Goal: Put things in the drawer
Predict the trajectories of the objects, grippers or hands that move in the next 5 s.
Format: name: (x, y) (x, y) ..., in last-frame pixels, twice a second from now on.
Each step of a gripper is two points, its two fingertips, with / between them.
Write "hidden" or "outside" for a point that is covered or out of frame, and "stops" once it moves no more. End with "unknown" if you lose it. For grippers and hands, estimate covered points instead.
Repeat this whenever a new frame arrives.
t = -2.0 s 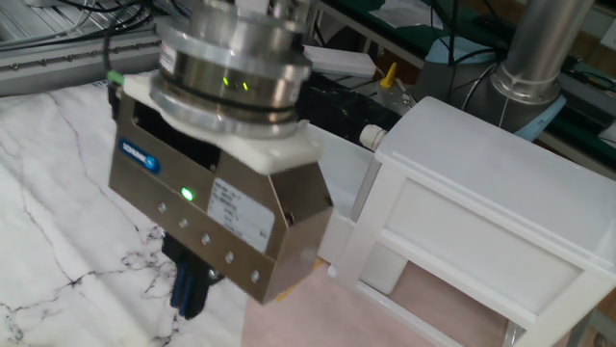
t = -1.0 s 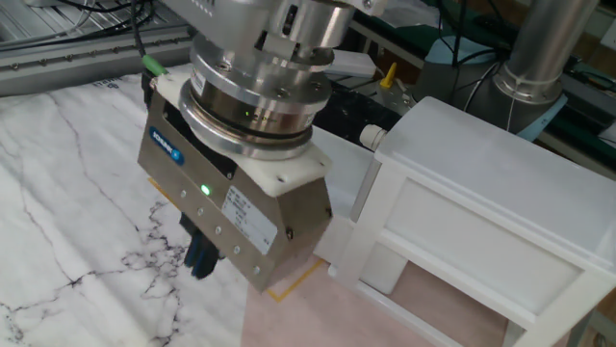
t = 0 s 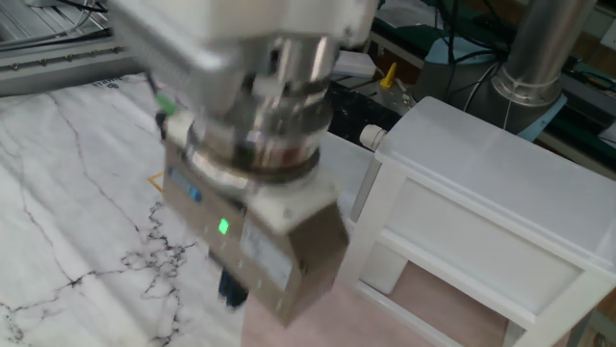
robot gripper: (224, 300)/(235, 307) (196, 345)/(214, 345) (179, 345)/(228, 345) (177, 345)/(244, 345) (143, 345)/(207, 345) (127, 345)/(188, 345) (133, 345)/(191, 345) (134, 345)/(183, 345) (132, 345)/(177, 345) (131, 345)/(174, 345) (132, 345)/(164, 345)

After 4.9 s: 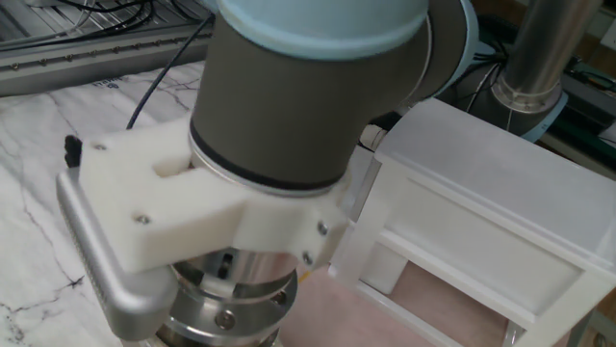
wooden block: hidden hidden hidden (169, 287) (214, 191) (258, 157) (309, 144) (310, 155) (309, 169) stops
robot gripper: (134, 345)/(167, 345) (126, 339)/(160, 345) (133, 302)/(175, 337) (144, 253)/(196, 307) (192, 159)/(247, 195) (232, 126)/(286, 155) (287, 121)/(337, 142) (289, 132)/(338, 153) (281, 136)/(341, 160) (239, 140)/(274, 155) (195, 144)/(208, 149)

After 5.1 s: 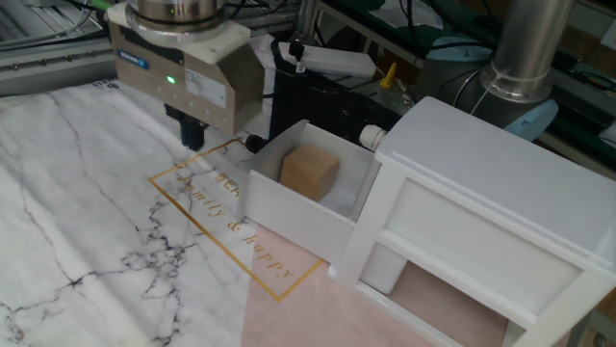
robot gripper: (187, 145)/(197, 148) (164, 150)/(175, 155) (131, 163)/(141, 168) (177, 149)/(188, 153) (211, 144)/(221, 148) (218, 144)/(228, 147) (166, 168)/(175, 172) (153, 174)/(163, 179) (170, 167)/(180, 172) (164, 167)/(173, 172) (180, 159)/(190, 164)

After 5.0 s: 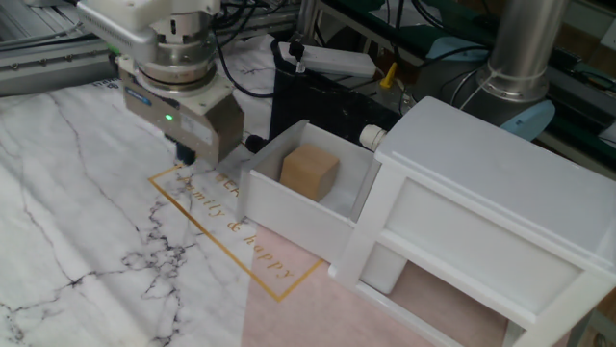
wooden block: (309, 173) (309, 173) (309, 173) (309, 173) (309, 173) (309, 173) (310, 173) (312, 175) (315, 177) (318, 178) (322, 178)
white plastic drawer: (329, 205) (329, 205) (329, 205) (329, 205) (329, 205) (329, 205) (330, 206) (332, 208) (335, 210) (339, 211) (345, 213)
robot gripper: (180, 159)/(190, 164) (194, 145)/(204, 150) (212, 132)/(222, 136) (224, 141)/(233, 145) (229, 145)/(239, 148) (234, 148)/(244, 151) (234, 151)/(244, 153) (242, 152)/(251, 153) (246, 153)/(256, 154) (250, 151)/(259, 151) (256, 152)/(266, 151)

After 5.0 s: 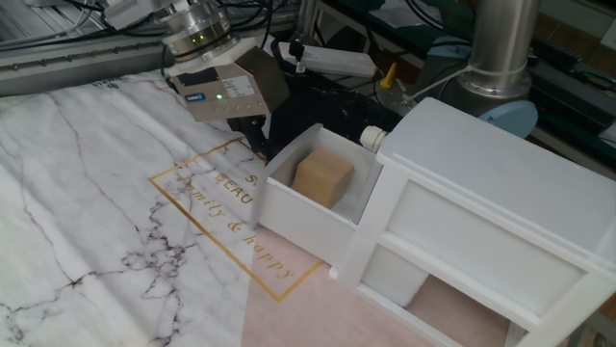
wooden block: (322, 178) (320, 184) (322, 186) (328, 189) (335, 193) (338, 194) (338, 194) (340, 195) (346, 198) (353, 201) (362, 206)
white plastic drawer: (345, 213) (344, 218) (346, 220) (353, 224) (360, 228) (364, 229) (364, 229) (367, 230) (376, 235) (384, 240) (396, 246)
robot gripper: (256, 152)/(266, 151) (260, 157)/(269, 155) (263, 158)/(272, 156) (270, 160)/(280, 158) (275, 166)/(285, 165) (279, 167)/(289, 165) (283, 167)/(293, 165) (289, 166)/(298, 164) (296, 169)/(306, 167) (305, 172)/(315, 170) (316, 173)/(326, 170)

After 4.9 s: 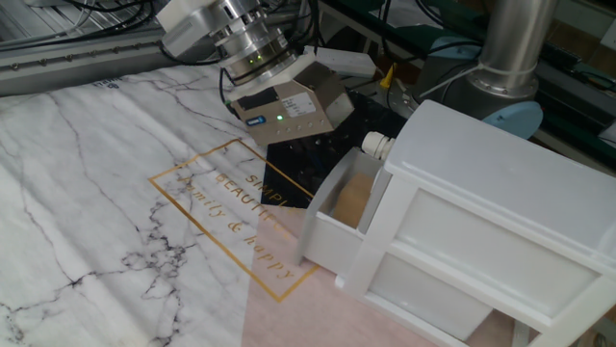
wooden block: (360, 205) (370, 209) (370, 209) (370, 209) (370, 209) (370, 209) (370, 209) (370, 209) (370, 209) (371, 210) (381, 215)
white plastic drawer: (394, 245) (405, 251) (405, 251) (405, 251) (405, 251) (405, 251) (405, 251) (405, 251) (406, 251) (408, 251) (419, 257)
robot gripper: (315, 173)/(324, 170) (323, 174)/(333, 171) (307, 168)/(317, 165) (291, 161)/(301, 159) (282, 164)/(292, 163) (278, 175)/(288, 174) (274, 186)/(285, 185) (273, 191)/(284, 192) (279, 188)/(290, 190) (290, 182)/(300, 184) (298, 183)/(309, 185)

